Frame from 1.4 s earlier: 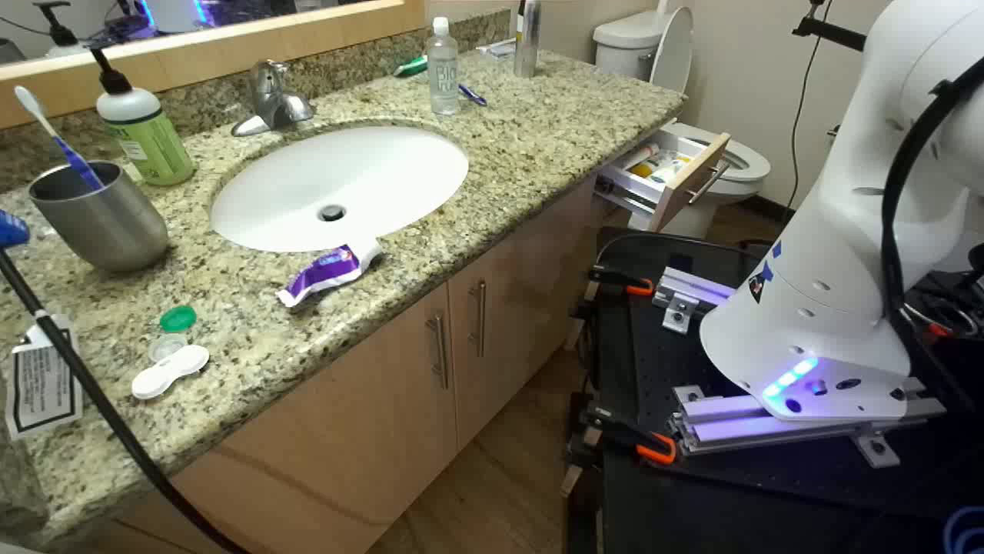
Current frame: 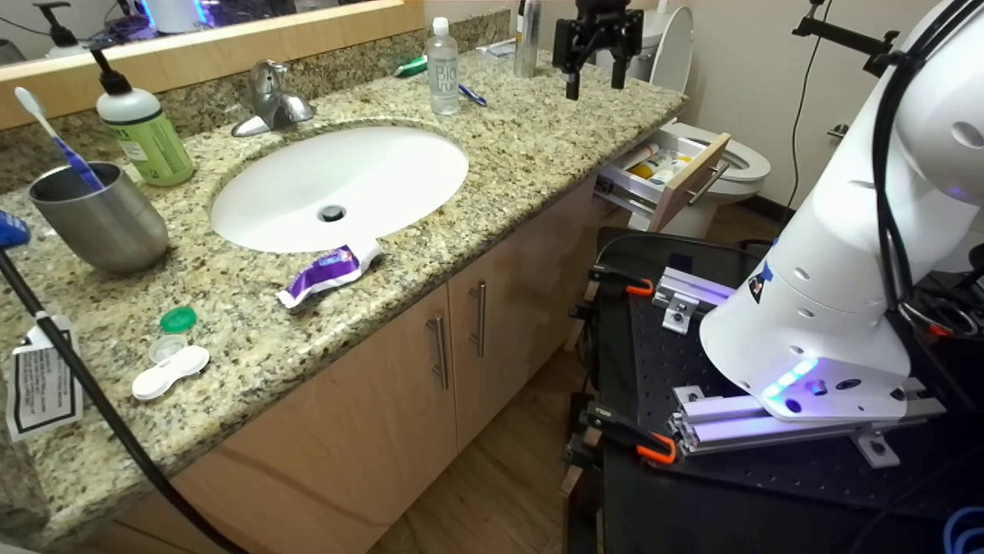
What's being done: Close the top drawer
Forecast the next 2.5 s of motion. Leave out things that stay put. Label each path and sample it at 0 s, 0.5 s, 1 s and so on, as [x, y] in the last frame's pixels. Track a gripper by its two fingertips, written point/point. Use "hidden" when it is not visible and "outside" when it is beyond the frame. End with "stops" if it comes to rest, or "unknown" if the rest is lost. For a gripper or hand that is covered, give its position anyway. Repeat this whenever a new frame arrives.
gripper: [613, 87]/[573, 98] [681, 96]/[633, 106] [749, 96]/[693, 110] [785, 110]/[728, 130] [778, 139]/[723, 163] [764, 145]/[711, 167]

